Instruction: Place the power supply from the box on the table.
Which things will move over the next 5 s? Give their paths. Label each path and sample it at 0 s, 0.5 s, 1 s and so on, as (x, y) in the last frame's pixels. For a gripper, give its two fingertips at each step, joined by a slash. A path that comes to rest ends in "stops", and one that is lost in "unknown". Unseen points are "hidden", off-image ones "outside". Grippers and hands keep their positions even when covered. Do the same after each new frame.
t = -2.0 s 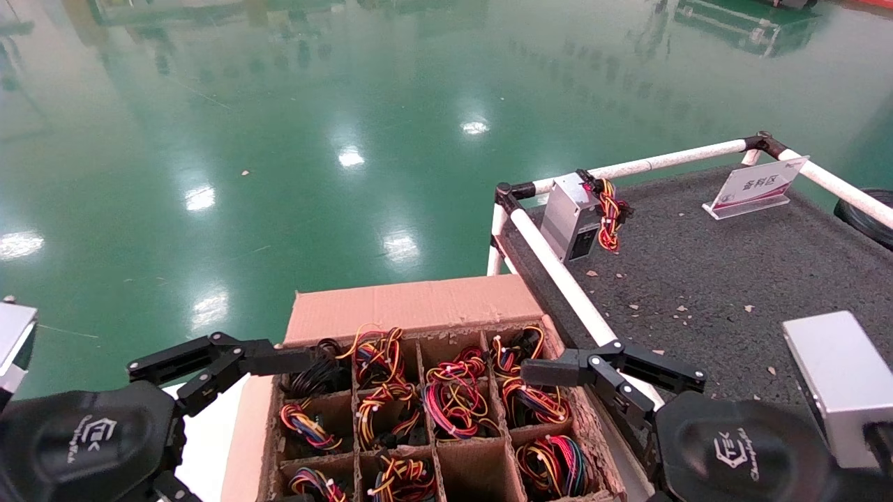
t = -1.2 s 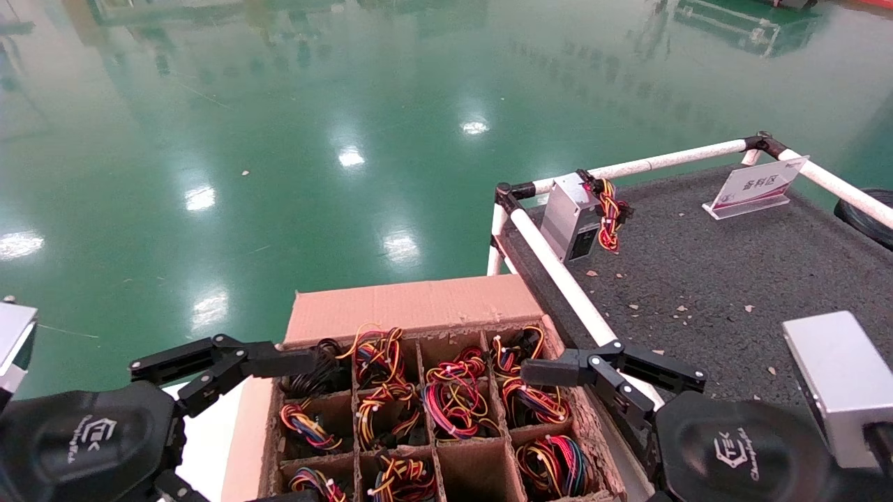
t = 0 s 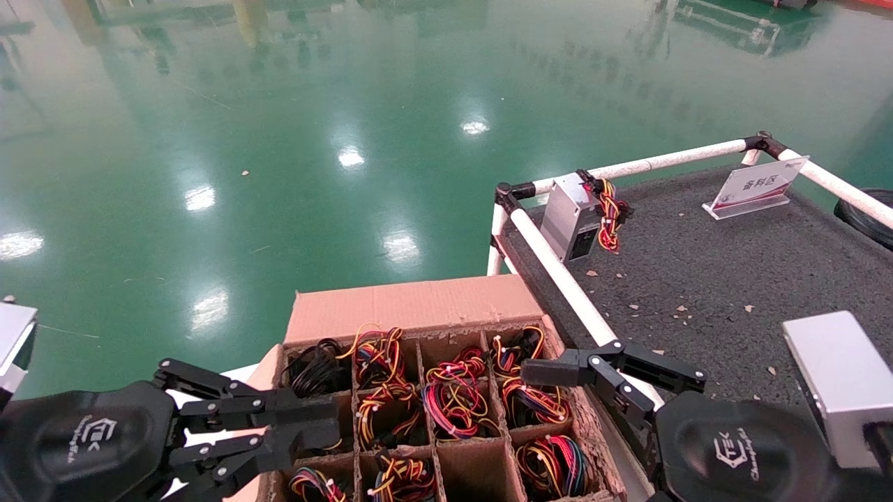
grey power supply with coloured cables: (459, 416) (459, 416) (459, 416) (459, 416) (459, 416) (459, 416) (459, 416) (462, 375) (512, 222) (583, 100) (637, 125)
robot's left gripper: (264, 437)/(265, 411) (265, 427)/(266, 420) (264, 434)/(265, 413) (255, 462)/(259, 392) (239, 490)/(248, 376) (231, 501)/(243, 371) stops
robot's right gripper: outside/(523, 408) outside/(521, 410) (498, 500)/(518, 418) outside/(483, 438) (434, 478)/(459, 424) (440, 450)/(456, 423) (449, 430)/(453, 422) (450, 328)/(453, 326) (531, 68)/(534, 67) outside outside

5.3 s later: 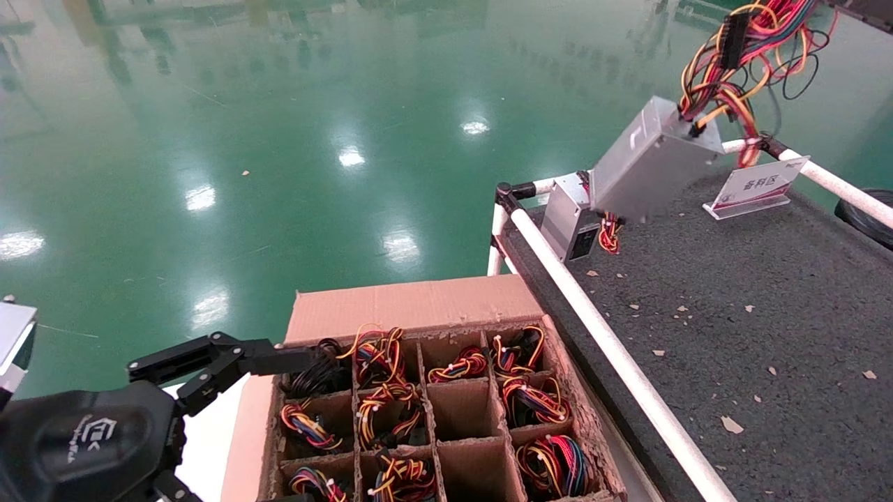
grey power supply with coloured cables: (670, 141) (744, 179) (650, 240) (639, 244) (627, 252) (617, 255) (618, 257) (622, 259) (625, 261) stops
robot's right gripper: outside (782, 28)/(783, 30) (723, 108)/(725, 109) (672, 134)/(674, 134) (625, 146)/(627, 147) (597, 140)/(600, 141) (594, 157)/(597, 157) (592, 156)/(600, 157) (594, 151)/(617, 153) (590, 195)/(625, 194) (608, 208)/(646, 206)

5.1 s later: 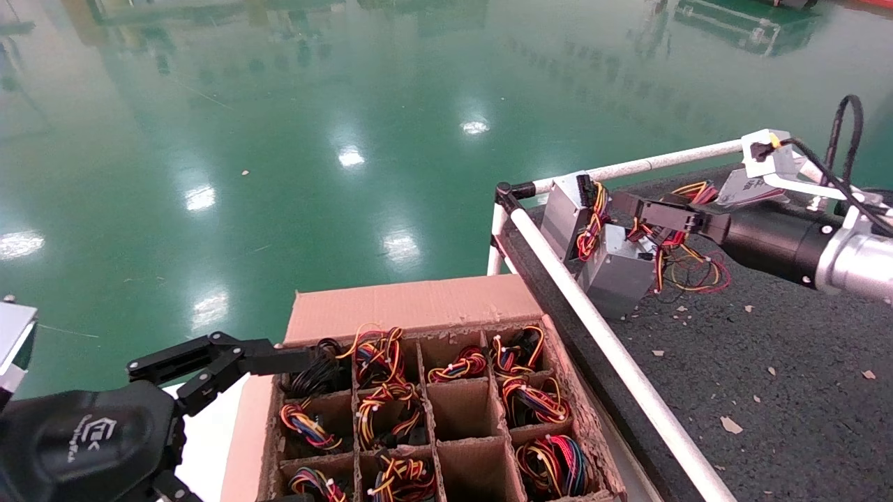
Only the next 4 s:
robot's right gripper: (614, 209)/(651, 206) (641, 201)/(679, 196) (649, 169)/(689, 162) (643, 154)/(683, 145) (631, 171)/(668, 152) (601, 220)/(633, 185) (559, 325)/(581, 260) outside/(526, 399) outside/(519, 424)

